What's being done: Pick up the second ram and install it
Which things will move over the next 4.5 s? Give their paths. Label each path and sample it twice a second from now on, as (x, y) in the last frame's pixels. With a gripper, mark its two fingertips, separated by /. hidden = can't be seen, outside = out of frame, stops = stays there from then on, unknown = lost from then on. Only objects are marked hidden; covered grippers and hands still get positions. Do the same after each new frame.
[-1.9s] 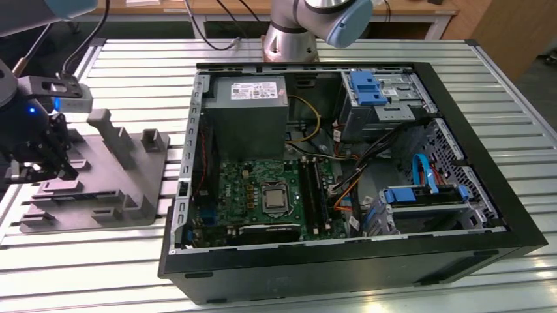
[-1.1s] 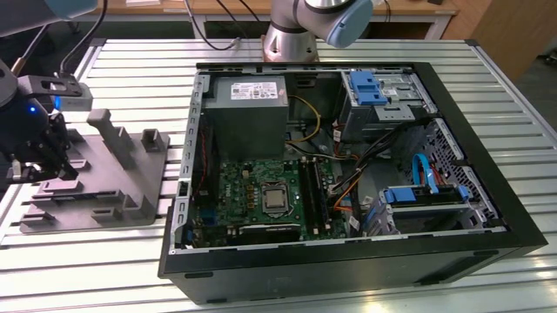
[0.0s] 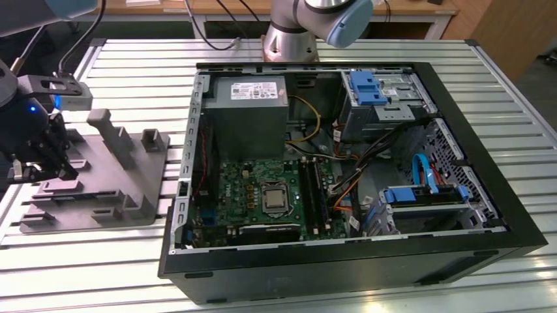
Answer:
gripper: (73, 185)/(73, 186) (73, 185)/(73, 186) (71, 190)/(71, 190) (70, 193)/(70, 193) (69, 198)/(69, 198) (71, 201)/(71, 201) (74, 202)/(74, 202) stops

